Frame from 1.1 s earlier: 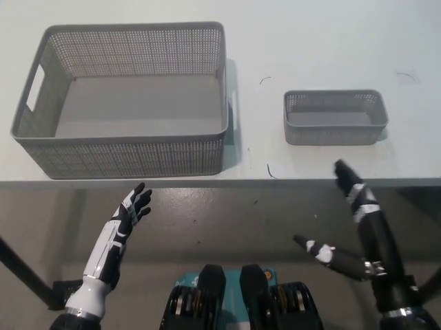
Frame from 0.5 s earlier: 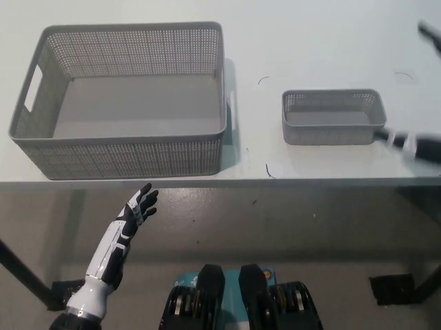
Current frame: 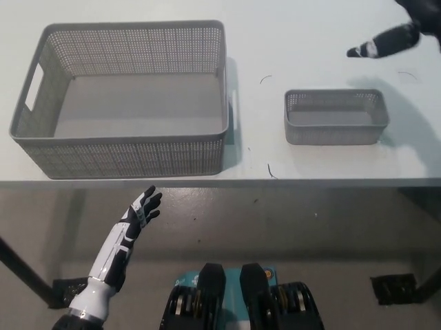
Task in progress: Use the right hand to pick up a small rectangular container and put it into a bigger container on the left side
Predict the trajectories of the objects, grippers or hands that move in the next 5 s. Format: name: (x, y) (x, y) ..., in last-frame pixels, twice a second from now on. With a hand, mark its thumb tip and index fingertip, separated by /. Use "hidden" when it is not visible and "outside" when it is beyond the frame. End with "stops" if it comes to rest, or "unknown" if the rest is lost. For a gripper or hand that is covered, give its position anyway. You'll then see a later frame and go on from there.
small gray rectangular basket: (336, 117) (336, 117) (336, 117) (336, 117) (336, 117) (336, 118) (335, 120) (329, 110) (319, 48) hidden (101, 11)
left robot hand: (136, 223)/(153, 186) (141, 228)/(157, 190) (148, 229)/(162, 193) (151, 231)/(163, 195) (153, 232)/(165, 194) (154, 234)/(165, 195) (154, 234)/(165, 195) (154, 234)/(165, 196) (155, 234)/(165, 196) (156, 234)/(166, 197) (163, 237)/(174, 199)
right robot hand: (347, 54)/(364, 0) (338, 80)/(314, 19) (318, 79)/(291, 29) (331, 97)/(306, 49) (335, 124)/(313, 77) (337, 139)/(316, 93) (335, 147)/(320, 101) (318, 130)/(327, 94) (307, 70)/(322, 32) outside (89, 24)/(110, 0)

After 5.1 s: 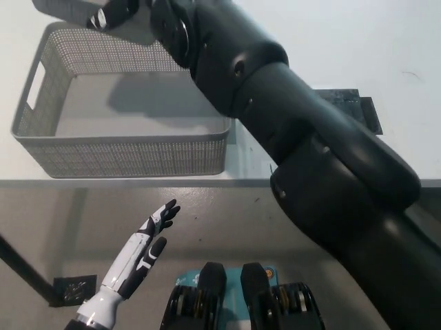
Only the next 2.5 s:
small gray rectangular basket: (101, 11) (156, 88) (155, 101) stops
left robot hand: (164, 238)/(175, 199) (165, 234)/(176, 196) (165, 229)/(176, 190) (165, 230)/(175, 193) (168, 241)/(178, 205) (167, 254)/(177, 219)
right robot hand: (89, 24)/(110, 0) (126, 56)/(131, 0) (127, 58)/(130, 0) outside (266, 164)/(283, 93) (280, 272)/(299, 188)

